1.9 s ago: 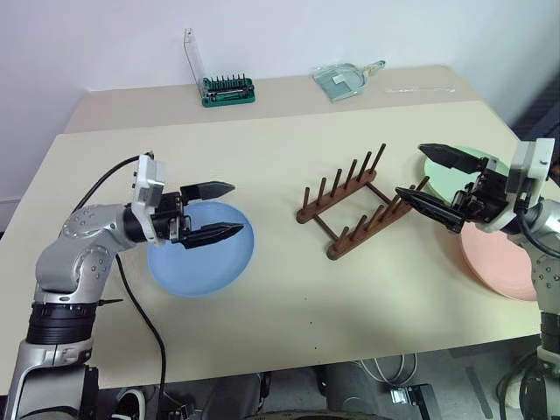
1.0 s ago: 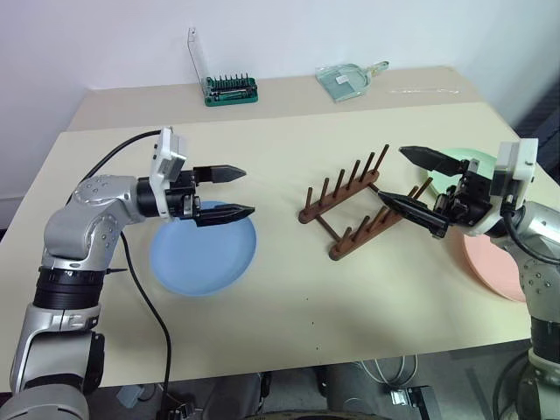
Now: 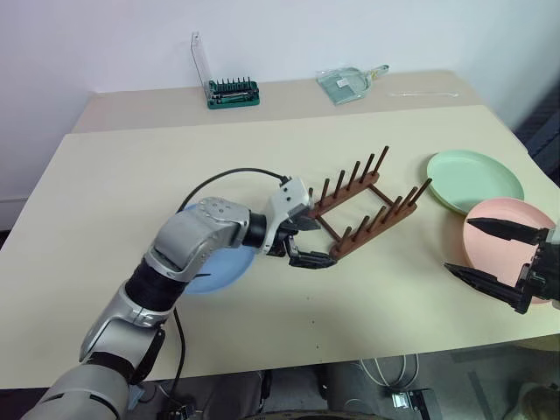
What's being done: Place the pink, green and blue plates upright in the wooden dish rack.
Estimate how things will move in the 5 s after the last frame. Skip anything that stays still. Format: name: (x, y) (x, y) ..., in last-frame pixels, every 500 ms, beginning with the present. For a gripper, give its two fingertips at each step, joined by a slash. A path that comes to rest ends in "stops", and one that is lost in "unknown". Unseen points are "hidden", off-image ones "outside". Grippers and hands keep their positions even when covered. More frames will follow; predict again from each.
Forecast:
wooden dish rack: (361, 207) (361, 207) (361, 207) (367, 206) (370, 201) (371, 199) (371, 199) (371, 199) (373, 198) (379, 208) (383, 216)
left gripper: (321, 227)/(337, 262) (322, 232)/(338, 268) (330, 232)/(346, 267) (335, 248)/(340, 256) (326, 248)/(331, 256) (335, 232)/(348, 260) (345, 226)/(358, 257) (349, 236)/(356, 251) (348, 238)/(352, 244) (337, 240)/(340, 248) (331, 239)/(333, 254)
right gripper: (466, 220)/(444, 264) (460, 206)/(436, 249) (457, 203)/(431, 246) (457, 203)/(430, 245) (456, 203)/(429, 246) (457, 201)/(429, 244) (457, 200)/(429, 243) (457, 204)/(429, 246) (457, 206)/(429, 248) (459, 204)/(431, 246) (460, 202)/(432, 245)

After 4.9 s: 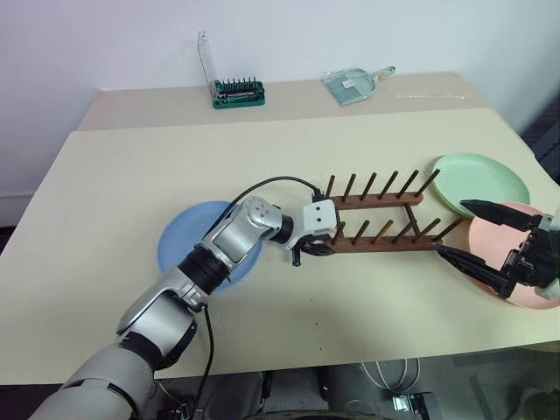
wooden dish rack: (383, 216) (382, 216) (382, 216) (382, 216) (383, 216) (380, 205) (375, 188) (370, 180) stops
left gripper: (333, 243)/(335, 252) (323, 223)/(326, 261) (334, 249)/(336, 267) (348, 266)/(350, 272) (355, 257)/(356, 262) (353, 238)/(354, 243) (346, 218)/(347, 222) (348, 215)/(350, 224) (329, 185)/(329, 212) (308, 157)/(305, 198) (306, 157)/(302, 202)
right gripper: (460, 202)/(432, 245) (459, 202)/(432, 245) (429, 239)/(417, 258) (408, 263)/(406, 267) (406, 255)/(404, 259) (401, 238)/(400, 241) (395, 218)/(393, 222) (400, 204)/(393, 212) (452, 216)/(428, 236) (488, 245)/(457, 268) (473, 273)/(464, 280)

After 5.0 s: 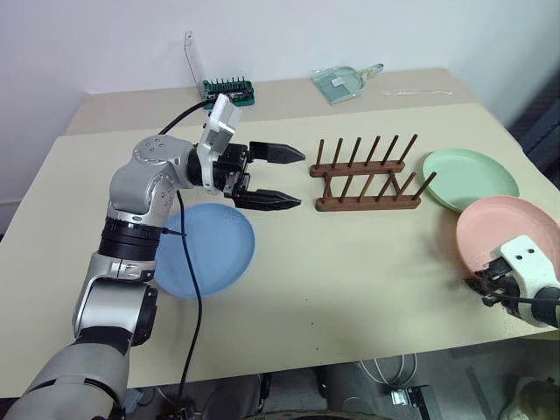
pink plate: (513, 246) (500, 215) (487, 124) (468, 81) (446, 123) (433, 144) (424, 141) stops
green plate: (475, 183) (468, 179) (468, 177) (470, 177) (470, 177) (470, 177) (464, 172) (457, 170) (493, 123) (529, 77) (537, 21)
left gripper: (306, 157)/(302, 202) (307, 153)/(304, 196) (304, 149)/(303, 191) (299, 147)/(300, 190) (296, 149)/(298, 191) (297, 149)/(299, 192) (298, 149)/(301, 191) (299, 148)/(301, 191) (298, 147)/(300, 190) stops
right gripper: (473, 273)/(464, 280) (478, 234)/(472, 238) (502, 124)/(497, 127) (507, 68)/(502, 71) (481, 106)/(476, 108) (486, 100)/(472, 104) (531, 111)/(489, 136) (464, 183)/(438, 205) outside outside outside

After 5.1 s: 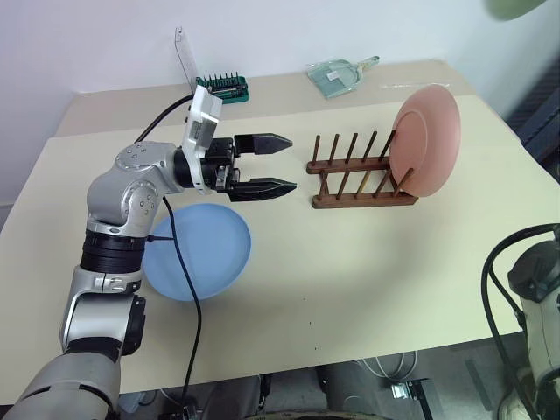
pink plate: (424, 141) (421, 139) (422, 140) (430, 141) (438, 142) (443, 143) stops
green plate: (516, 3) (424, 73) (397, 113) (391, 124) (384, 135) (381, 142) stops
blue plate: (195, 253) (195, 253) (195, 253) (195, 253) (195, 253) (195, 253) (195, 253) (195, 252) (207, 145) (251, 59) (286, 40)
left gripper: (293, 144)/(297, 186) (281, 140)/(286, 182) (278, 144)/(284, 185) (277, 144)/(283, 185) (276, 144)/(282, 185) (247, 139)/(260, 174) (180, 191)/(198, 209) (165, 224)/(174, 228) (162, 142)/(167, 139) (195, 76)/(199, 71) (216, 52)/(221, 47)
right gripper: outside (462, 57)/(457, 60) (423, 96)/(418, 99) (435, 75)/(430, 81) (447, 55)/(442, 63) (419, 87)/(414, 121) (377, 134)/(374, 184) (372, 139)/(368, 190) (361, 118)/(342, 172) (314, 78)/(299, 146) (300, 78)/(297, 129)

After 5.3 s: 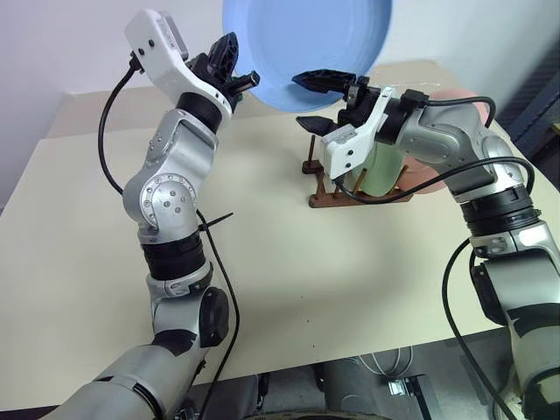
pink plate: (443, 143) (443, 143) (438, 141) (433, 140) (430, 139) (430, 139) (430, 139) (430, 139) (432, 140) (434, 140) (428, 139)
green plate: (381, 142) (381, 142) (376, 141) (373, 140) (368, 139) (367, 139) (367, 139) (368, 139) (371, 140) stops
blue plate: (307, 28) (315, 23) hidden hidden (344, 72) (341, 100) (332, 127) (326, 143) stops
left gripper: (229, 38)/(235, 32) (232, 26)/(260, 10) (215, 40)/(250, 37) (221, 100)/(242, 124) (226, 140)/(238, 182) (225, 139)/(239, 180) (226, 138)/(240, 179) (231, 138)/(244, 179) (241, 139)/(252, 181) (249, 140)/(259, 182) (248, 140)/(259, 181)
right gripper: (291, 79)/(296, 119) (299, 97)/(306, 108) outside outside (361, 25)/(356, 27) (357, 57)/(352, 59) (350, 70)/(341, 69) (378, 85)/(366, 86) (458, 111)/(446, 118) (511, 130)/(502, 142) (466, 122)/(462, 127)

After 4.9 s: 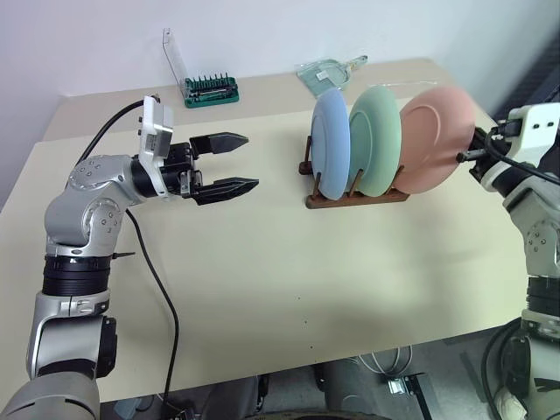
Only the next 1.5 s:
pink plate: (432, 139) (416, 138) (415, 139) (421, 142)
left gripper: (248, 140)/(259, 181) (248, 139)/(259, 180) (247, 146)/(258, 187) (249, 176)/(263, 216)
right gripper: (468, 125)/(464, 130) (471, 90)/(464, 94) (484, 38)/(473, 53) (354, 191)/(365, 248)

